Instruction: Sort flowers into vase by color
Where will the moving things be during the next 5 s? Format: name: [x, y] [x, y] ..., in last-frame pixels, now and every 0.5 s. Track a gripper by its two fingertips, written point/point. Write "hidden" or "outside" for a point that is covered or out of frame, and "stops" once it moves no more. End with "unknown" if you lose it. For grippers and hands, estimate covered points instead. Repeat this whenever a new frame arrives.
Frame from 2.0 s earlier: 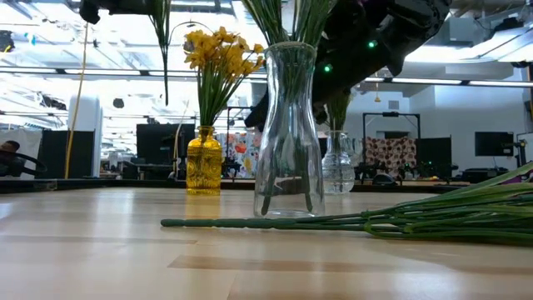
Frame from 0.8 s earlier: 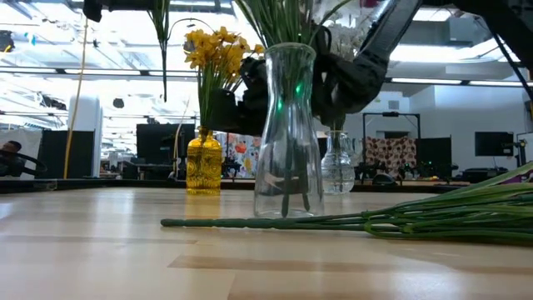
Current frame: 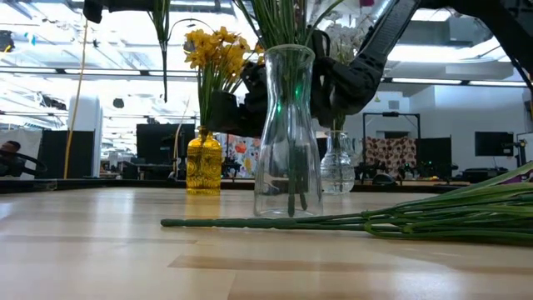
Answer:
yellow flower bunch: [162, 19] [162, 19] [163, 19] [163, 19] [168, 27] [175, 32] [175, 32] [175, 32] [176, 32] [176, 32] [181, 35]
yellow flower bunch: [216, 93] [216, 93] [212, 94] [209, 94] [208, 94] stops
robot's left gripper: [161, 7]/[161, 6] [161, 7]/[161, 6] [162, 6]/[162, 5] [162, 6]/[162, 5] [169, 16]/[169, 15] [176, 25]/[176, 25] [176, 25]/[176, 25] [176, 25]/[176, 25] [177, 24]/[177, 24] [176, 24]/[177, 24] [182, 21]/[183, 21]
robot's right gripper: [207, 125]/[223, 128] [207, 122]/[223, 126] [194, 128]/[210, 132] [191, 125]/[208, 129] [194, 131]/[206, 133] [195, 131]/[205, 133] [192, 131]/[205, 134] [190, 129]/[207, 133] [185, 133]/[202, 136] stops

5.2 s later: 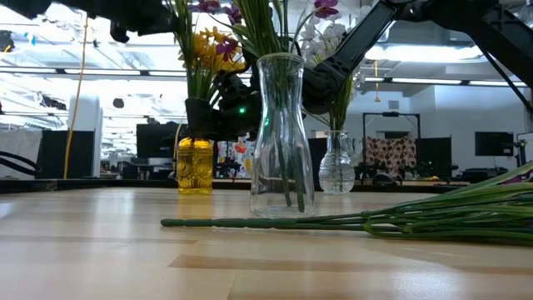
yellow flower bunch: [184, 37] [186, 37] [188, 37] [189, 36] [184, 30] [164, 16] [144, 16] [141, 35] [142, 47] [145, 52] [152, 53]
robot's left gripper: [185, 27]/[185, 27] [185, 32]/[186, 32] [189, 21]/[189, 21] [189, 30]/[189, 30] [186, 21]/[186, 21] outside outside [136, 32]/[136, 31] [145, 47]/[145, 47] [148, 56]/[148, 55] [152, 56]/[152, 55]

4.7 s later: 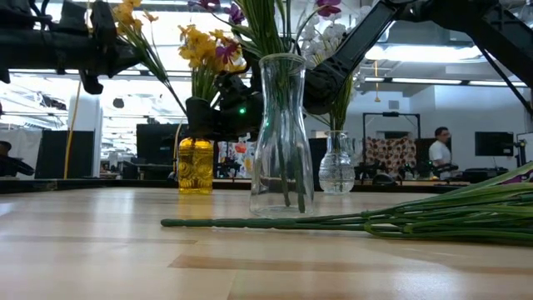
yellow flower bunch: [146, 52] [156, 53] [167, 54] [173, 49] [170, 39] [168, 44] [167, 44] [170, 48] [177, 63] [176, 78] [178, 84]
robot's left gripper: [149, 58]/[150, 57] [155, 55]/[155, 55] [165, 60]/[165, 59] [175, 53]/[175, 53] [172, 40]/[172, 40] [164, 48]/[164, 48] [166, 43]/[167, 43] [171, 51]/[171, 50] [174, 66]/[175, 66] [180, 98]/[180, 98] [181, 107]/[181, 106]

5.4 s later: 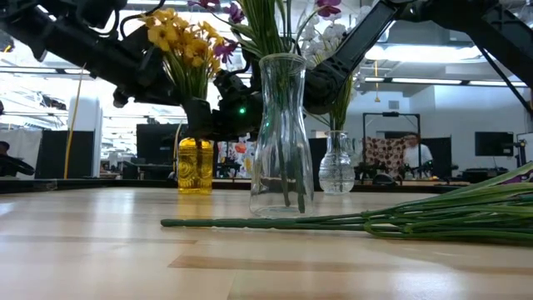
robot's left gripper: [180, 103]/[185, 101] [168, 93]/[175, 88] [156, 81]/[161, 75] [133, 78]/[135, 71] [131, 73]/[132, 64] stops
robot's right gripper: [185, 134]/[199, 136] [185, 134]/[202, 136] [186, 137]/[204, 140] [186, 138]/[205, 142] [194, 134]/[212, 139] [193, 133]/[212, 138] [194, 133]/[212, 139] [192, 127]/[210, 133] [207, 131]/[224, 134] [219, 110]/[235, 115] [233, 69]/[247, 78]

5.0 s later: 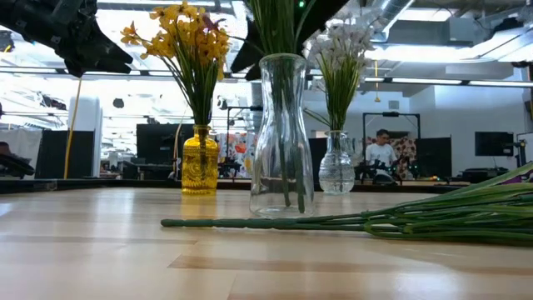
purple flower bunch: [421, 214] [421, 214] [421, 214] [421, 214] [421, 214] [421, 214] [421, 214] [421, 214] [421, 214] [426, 214] [441, 214]
robot's right gripper: [233, 69]/[247, 78] [273, 10]/[282, 26] outside outside [495, 53]/[443, 83] [517, 90]/[461, 110] outside/[501, 7] outside/[492, 36] outside/[475, 162] [525, 221]/[472, 199] outside/[514, 231]

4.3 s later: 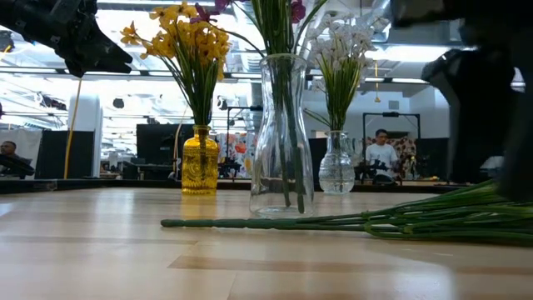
purple flower bunch: [421, 214] [435, 214] [450, 213] hidden hidden hidden hidden hidden hidden hidden hidden
robot's left gripper: [131, 72]/[132, 63] [131, 72]/[132, 63] [131, 72]/[132, 63] [131, 72]/[132, 63] [132, 70]/[132, 61] [132, 70]/[132, 61] [133, 67]/[133, 57] outside outside outside outside
robot's right gripper: [517, 200]/[465, 185] outside/[498, 221] outside outside outside outside outside outside outside outside outside

